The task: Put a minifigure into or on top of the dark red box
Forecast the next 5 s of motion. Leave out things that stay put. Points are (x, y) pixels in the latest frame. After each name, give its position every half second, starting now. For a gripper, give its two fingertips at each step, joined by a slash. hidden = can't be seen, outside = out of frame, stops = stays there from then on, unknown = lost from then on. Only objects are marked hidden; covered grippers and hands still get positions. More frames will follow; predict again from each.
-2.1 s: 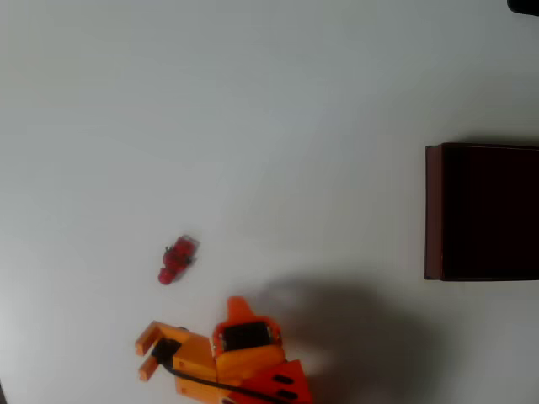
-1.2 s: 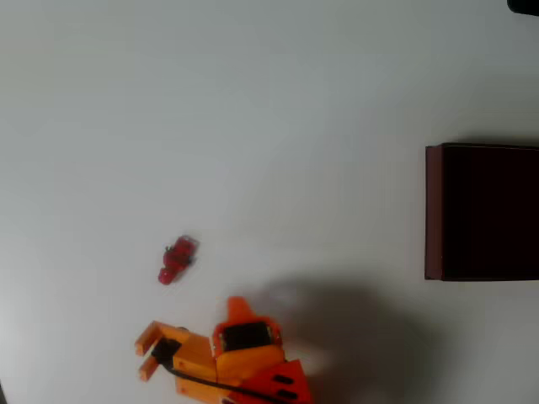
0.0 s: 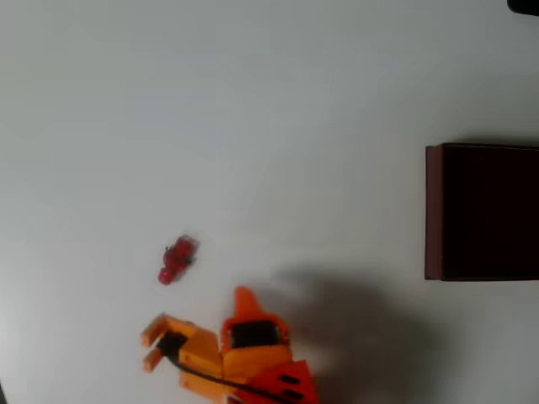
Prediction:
gripper: (240, 301)/(240, 294) (223, 298)/(233, 290) (201, 313)/(229, 312) (201, 307)/(229, 316) (200, 303)/(230, 317) (193, 291)/(222, 307) (182, 280)/(213, 296) (179, 269)/(210, 285) (175, 257)/(205, 273) (173, 246)/(203, 262) (170, 245)/(201, 261)

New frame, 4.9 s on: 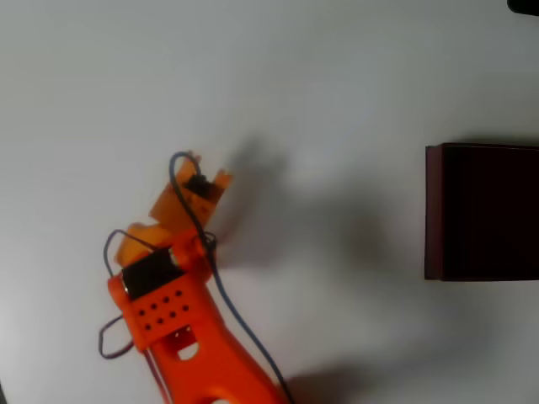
gripper: (169, 248)/(201, 264) (171, 239)/(202, 255) (172, 255)/(203, 271) (173, 256)/(201, 268) (176, 254)/(199, 265) (180, 255)/(198, 264) (180, 257)/(190, 261) (195, 261)/(203, 264) (236, 242)/(246, 242) (305, 233)/(315, 230) (410, 225)/(420, 220)

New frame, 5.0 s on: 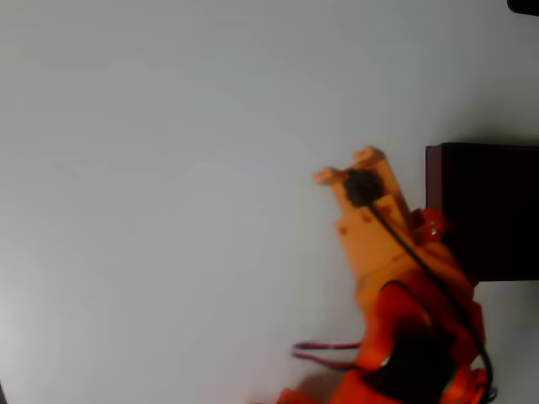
gripper: (410, 225)/(420, 220) (465, 191)/(473, 185) (460, 187)/(473, 177) (426, 207)/(447, 191) (283, 242)/(297, 222) (247, 280)/(253, 261) (241, 297)/(241, 293) (216, 310)/(216, 310) (207, 313)/(209, 290) (233, 308)/(232, 307) (240, 306)/(240, 306)

